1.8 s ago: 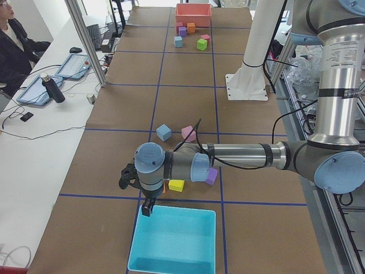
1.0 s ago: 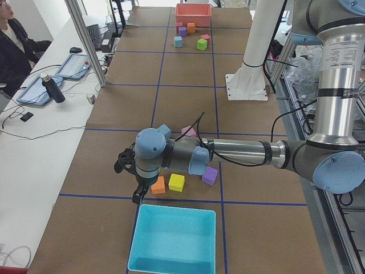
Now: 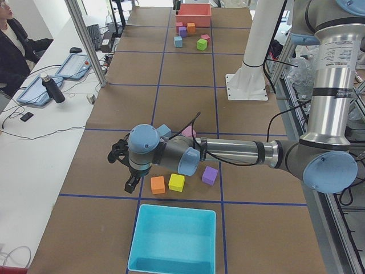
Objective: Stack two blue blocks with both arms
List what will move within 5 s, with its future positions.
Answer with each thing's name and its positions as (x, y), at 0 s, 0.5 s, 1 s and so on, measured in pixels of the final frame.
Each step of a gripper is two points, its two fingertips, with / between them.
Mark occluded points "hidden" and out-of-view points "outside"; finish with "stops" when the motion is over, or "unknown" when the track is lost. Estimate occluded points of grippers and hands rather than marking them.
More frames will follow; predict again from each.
light blue block: (178, 42) (178, 42) (178, 42) (178, 42) (177, 44) (176, 48) (176, 52) (178, 62) (180, 73) (181, 80) (181, 82)
robot's right gripper: (177, 15)/(174, 11) (174, 33)/(172, 28) (174, 40)/(172, 35) (176, 42)/(174, 37) (178, 45)/(176, 40) (176, 43)/(175, 39) (174, 54)/(174, 51) (177, 70)/(177, 66) (180, 79)/(180, 74) (179, 82)/(179, 78) (178, 84)/(179, 80)

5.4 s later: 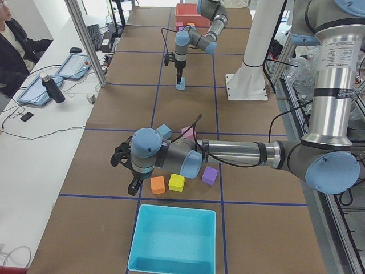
light blue block: (164, 132) (164, 132) (164, 132) (164, 132) (164, 132) (164, 132) (164, 132) (164, 132) (164, 130) (167, 114) (170, 98)
robot's left gripper: (135, 190)/(146, 171) (130, 178)/(142, 161) (132, 147)/(143, 133) (142, 126)/(152, 114) (149, 123)/(159, 113) (153, 126)/(163, 117) (156, 131)/(166, 122) (156, 134)/(166, 124) (157, 137)/(166, 128) (161, 130)/(167, 124) (164, 104)/(167, 98)
robot's right gripper: (177, 84)/(178, 77) (169, 73)/(171, 66) (163, 47)/(165, 42) (167, 18)/(165, 13) (183, 4)/outside (187, 3)/outside stops

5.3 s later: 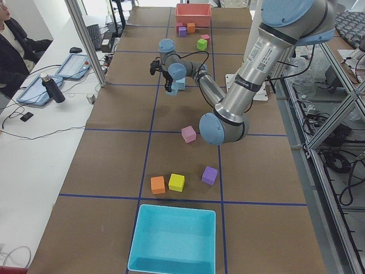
light blue block: (172, 89) (180, 77) (182, 74) (181, 75) stops
robot's left gripper: (170, 92)/(172, 85) (179, 79)/(179, 73) (182, 77)/(183, 72) (180, 77)/(181, 73) (178, 79)/(179, 74) (178, 79)/(179, 74) (177, 80)/(178, 75) (176, 79)/(178, 72) (170, 75)/(172, 66) (151, 97)/(158, 86) (134, 142)/(145, 129)

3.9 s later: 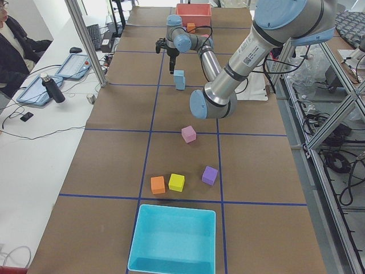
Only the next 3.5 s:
robot's left gripper: (171, 75)/(173, 65) (154, 92)/(160, 82) (135, 135)/(146, 122) (144, 186)/(153, 169) (142, 189)/(151, 171) (141, 190)/(151, 173) (141, 191)/(152, 174) (143, 192)/(153, 175)

